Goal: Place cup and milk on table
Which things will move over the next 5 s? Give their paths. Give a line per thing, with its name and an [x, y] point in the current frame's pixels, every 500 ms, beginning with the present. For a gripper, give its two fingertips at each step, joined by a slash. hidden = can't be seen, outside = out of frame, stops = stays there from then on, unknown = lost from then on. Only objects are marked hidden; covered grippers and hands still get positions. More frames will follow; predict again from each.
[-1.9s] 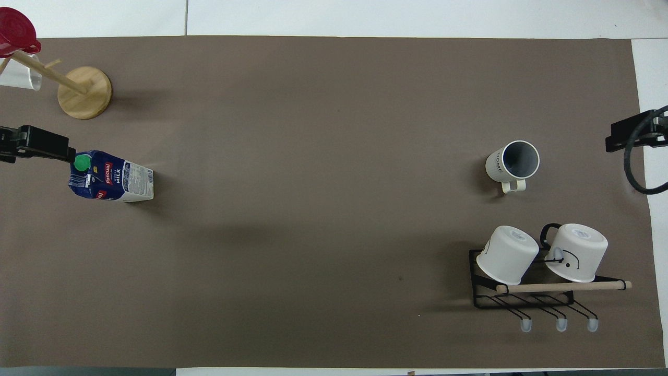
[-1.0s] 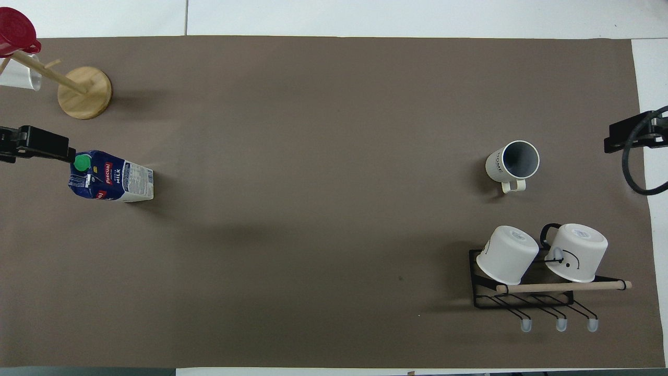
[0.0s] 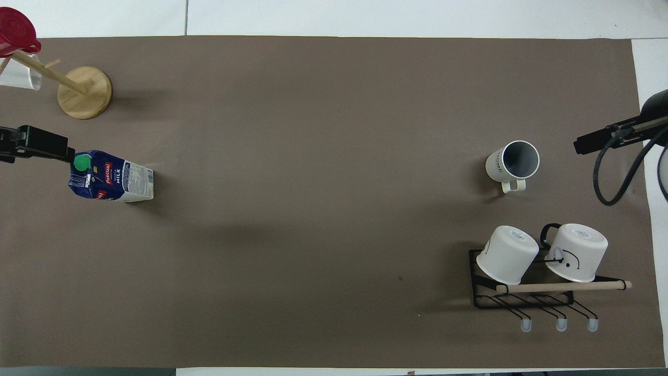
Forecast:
white mug with gray interior: [512, 165] [512, 165] [512, 165] [512, 165] [512, 162] [474, 142] [418, 155] [375, 171] [370, 177] stops
blue milk carton with green cap: [112, 178] [112, 178] [112, 178] [112, 178] [112, 178] [112, 178] [112, 178] [112, 178] [102, 171] [88, 165] [136, 161]
robot's left gripper: [67, 154]/[11, 156] [67, 155]/[11, 156] [66, 155]/[11, 156] [76, 152]/[22, 154] [90, 160]/[42, 164] [104, 167]/[60, 171] [103, 166]/[59, 172] [106, 162]/[63, 170] [93, 160]/[75, 164] [59, 151]/[37, 155] [122, 148]/[100, 150]
robot's right gripper: [633, 132]/[581, 147] [578, 126]/[539, 144] [557, 141]/[523, 157] [542, 148]/[519, 158] [528, 152]/[526, 153] [501, 132]/[499, 133] [419, 149]/[418, 149] [392, 167]/[390, 168] [388, 172]/[386, 173] [413, 161]/[384, 164] [520, 138]/[470, 134]

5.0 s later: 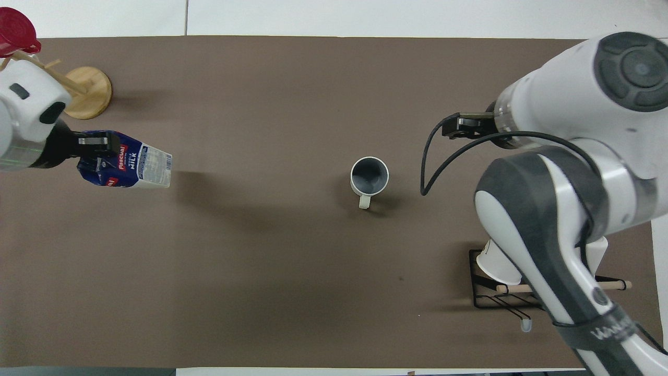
blue milk carton with green cap: [125, 161] [238, 161] hidden hidden hidden hidden [322, 172] stops
robot's left gripper: [111, 148]/[90, 150] [237, 145]/[217, 150] [298, 150]/[279, 154] [323, 160]/[305, 163] [328, 160]/[310, 163] [334, 162]/[308, 166] [335, 152]/[288, 160] [232, 131]/[181, 139] [110, 125]/[55, 131] [60, 141]/outside [61, 153]/[3, 159]
robot's right gripper: [508, 137]/[459, 133] [625, 168]/[568, 161] outside/[625, 167] outside/[628, 152] outside/[610, 148] outside/[604, 146] stops

